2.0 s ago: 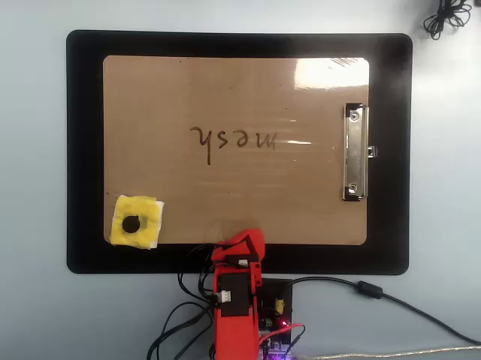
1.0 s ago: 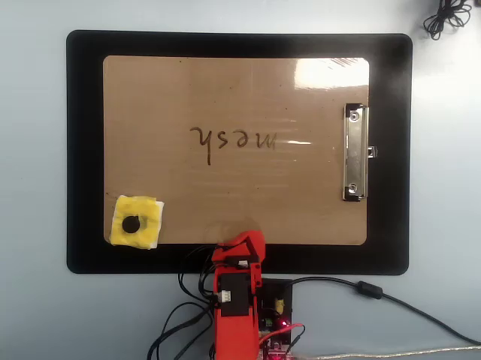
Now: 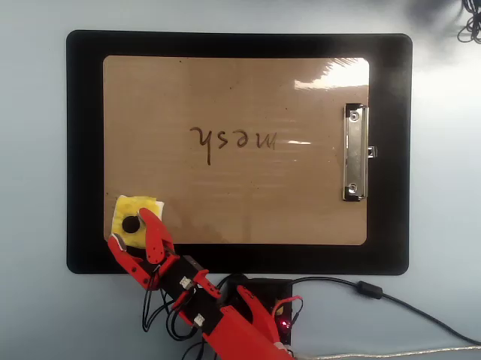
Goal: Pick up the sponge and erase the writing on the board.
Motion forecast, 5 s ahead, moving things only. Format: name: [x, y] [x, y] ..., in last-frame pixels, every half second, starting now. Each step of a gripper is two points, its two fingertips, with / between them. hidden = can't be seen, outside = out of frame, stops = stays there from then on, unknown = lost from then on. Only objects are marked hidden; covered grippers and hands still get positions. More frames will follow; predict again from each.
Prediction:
yellow sponge with black knob: [137, 222] [137, 222] [137, 222] [138, 222] [172, 208] [256, 173] [270, 116] [270, 128] [272, 151] [277, 133] [278, 132]
red robot gripper: [113, 236]/[141, 210] [104, 227]/[130, 202] [116, 225]/[138, 200] [116, 221]/[133, 202] [155, 200]/[165, 192] [246, 155]/[259, 154] [266, 94]/[279, 94] [265, 107]/[279, 107] [268, 131]/[281, 132] [274, 114]/[287, 115] [276, 113]/[289, 115]

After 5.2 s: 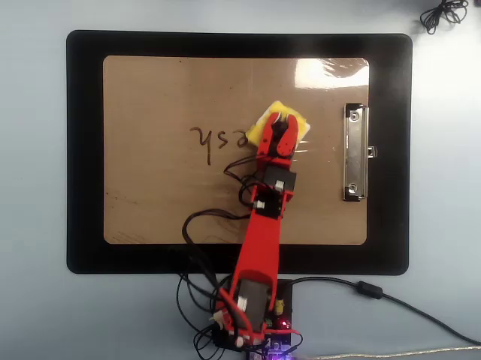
yellow sponge with black knob: [278, 131] [260, 148] [241, 165] [229, 173] [222, 174] [214, 171] [206, 164] [198, 157] [155, 168] [134, 225] [137, 227]
red robot gripper: [277, 113]/[290, 115] [257, 130]/[270, 131] [237, 148]/[250, 148] [224, 155]/[237, 155] [216, 158]/[229, 156] [207, 155]/[220, 153] [197, 147]/[210, 145] [187, 139]/[201, 137] [138, 154]/[150, 149] [110, 214]/[121, 206] [133, 223]/[143, 216]

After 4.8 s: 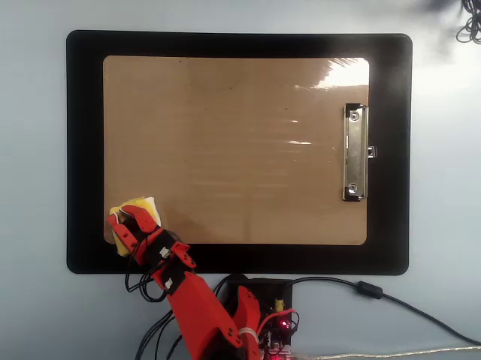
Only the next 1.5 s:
red robot gripper: [112, 215]/[123, 207] [164, 236]/[174, 228] [215, 256]/[224, 250] [247, 268]/[255, 263]

